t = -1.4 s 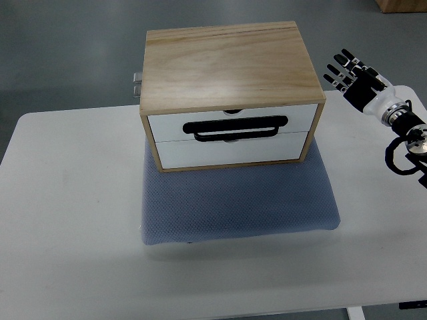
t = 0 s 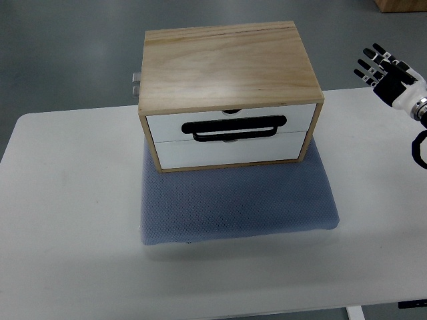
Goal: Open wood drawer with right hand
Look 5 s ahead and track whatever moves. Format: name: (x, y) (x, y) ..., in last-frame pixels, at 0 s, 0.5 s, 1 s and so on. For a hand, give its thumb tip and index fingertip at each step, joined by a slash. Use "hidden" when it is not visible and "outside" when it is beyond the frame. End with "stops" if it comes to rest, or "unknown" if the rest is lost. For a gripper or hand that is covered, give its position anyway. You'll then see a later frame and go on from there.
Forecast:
black and white robot hand: (382, 63)/(374, 45) (392, 55)/(394, 37) (407, 38)/(413, 11) (388, 37)/(373, 9) (329, 66)/(292, 7) (278, 143)/(226, 83) (268, 159)/(220, 109) (266, 157)/(223, 111) (268, 161)/(227, 116) (265, 169)/(224, 124) (264, 178)/(221, 132)

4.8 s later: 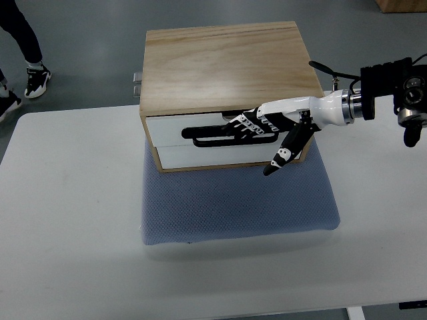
white-front wooden drawer with black handle: (232, 126) (233, 131) (235, 136) (236, 139) (237, 143) stops
black and white robot hand: (264, 174)/(222, 129) (265, 183)/(221, 137) (271, 194)/(224, 147) (278, 203)/(227, 156) (284, 213)/(230, 165) (294, 209)/(238, 161) (312, 161)/(260, 107) (359, 52)/(338, 29) (391, 25)/(382, 9) (388, 58)/(373, 29) (366, 80)/(350, 56)

